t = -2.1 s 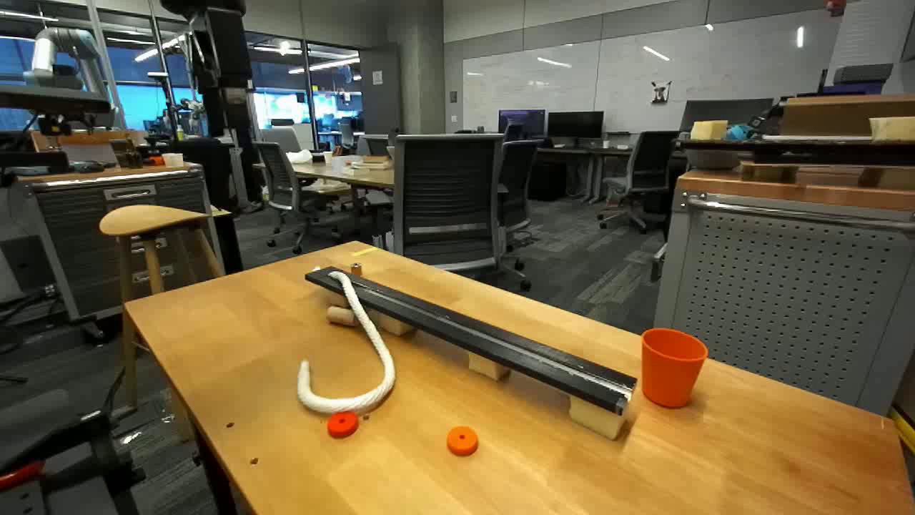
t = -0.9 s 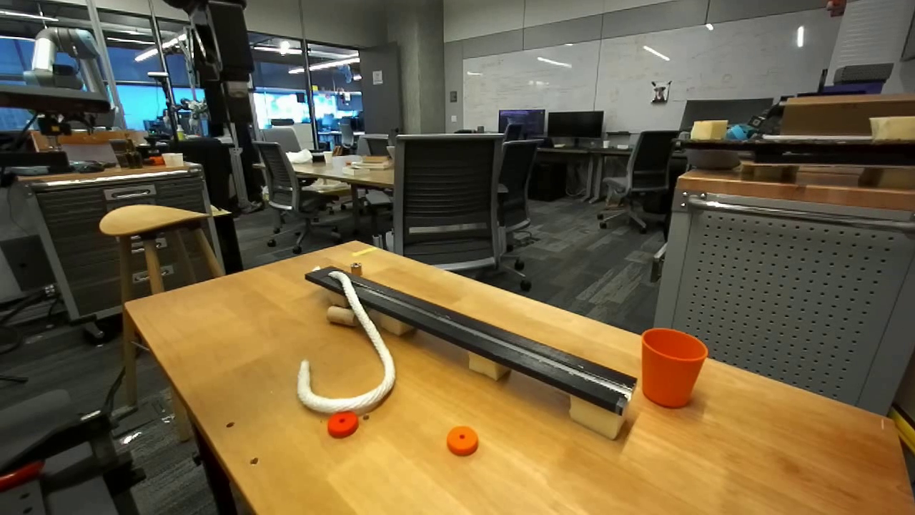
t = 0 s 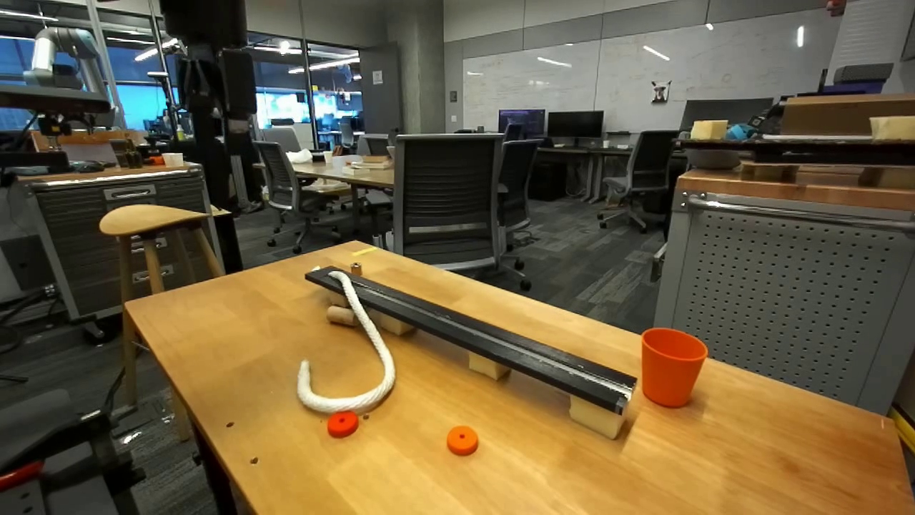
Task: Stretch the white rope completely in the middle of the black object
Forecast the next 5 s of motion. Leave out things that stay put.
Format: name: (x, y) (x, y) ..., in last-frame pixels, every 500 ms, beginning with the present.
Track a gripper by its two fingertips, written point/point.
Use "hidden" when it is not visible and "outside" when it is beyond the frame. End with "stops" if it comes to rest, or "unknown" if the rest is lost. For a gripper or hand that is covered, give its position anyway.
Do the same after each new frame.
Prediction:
gripper: (238, 155)/(207, 148) (245, 204)/(193, 195) (258, 265)/(196, 260) (274, 309)/(213, 309) (291, 337)/(230, 344) (314, 359)/(256, 368) (329, 365)/(278, 372) (333, 367)/(312, 369) (332, 367)/(320, 368) (321, 378)/(314, 378) (314, 340)/(308, 339)

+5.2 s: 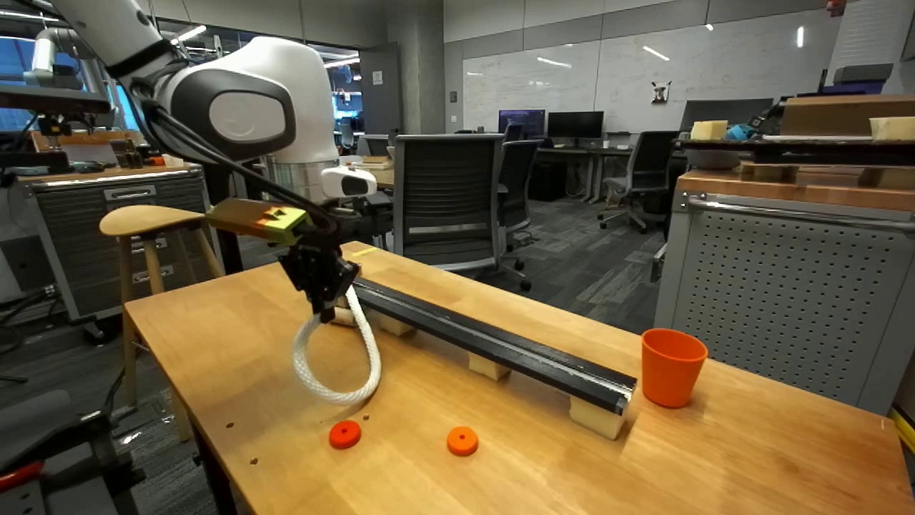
white rope: (339, 348) (325, 349) (324, 349) (339, 345) (363, 344) (389, 350) (413, 351) (430, 343) (451, 331) (470, 317) (467, 328)
gripper: (328, 321)/(322, 319) (327, 311)/(322, 309) (326, 316)/(322, 314) (362, 312)/(359, 310) (434, 342)/(431, 340) (480, 355)/(478, 352) (525, 355)/(523, 353) (552, 352)/(550, 350) (578, 344)/(577, 342) (604, 338)/(604, 337) (599, 341)/(598, 340)

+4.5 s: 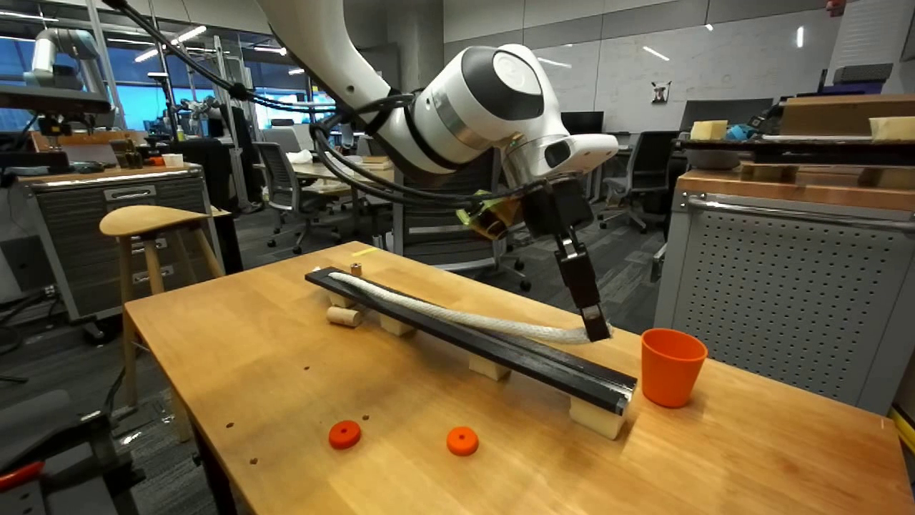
gripper: (604, 339)/(603, 337) (599, 341)/(598, 340) (606, 330)/(606, 328) (615, 334)/(616, 332) (617, 340)/(619, 338) (618, 344)/(620, 342) (619, 341)/(622, 338) (615, 343)/(617, 341) (601, 359)/(604, 356) (594, 378)/(597, 375) (601, 378)/(604, 375)

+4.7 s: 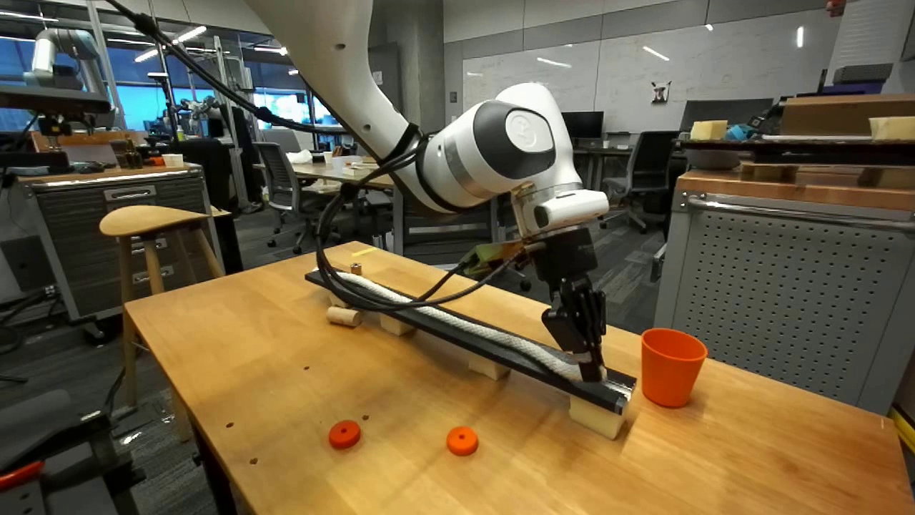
gripper: (596, 381)/(599, 377) (602, 379)/(605, 375) (603, 386)/(607, 383) (607, 383)/(611, 379) (609, 385)/(613, 381) (610, 384)/(614, 380) (605, 388)/(627, 367) (591, 350)/(608, 316) (553, 304)/(552, 275) (507, 296)/(492, 271) (453, 303)/(433, 276)

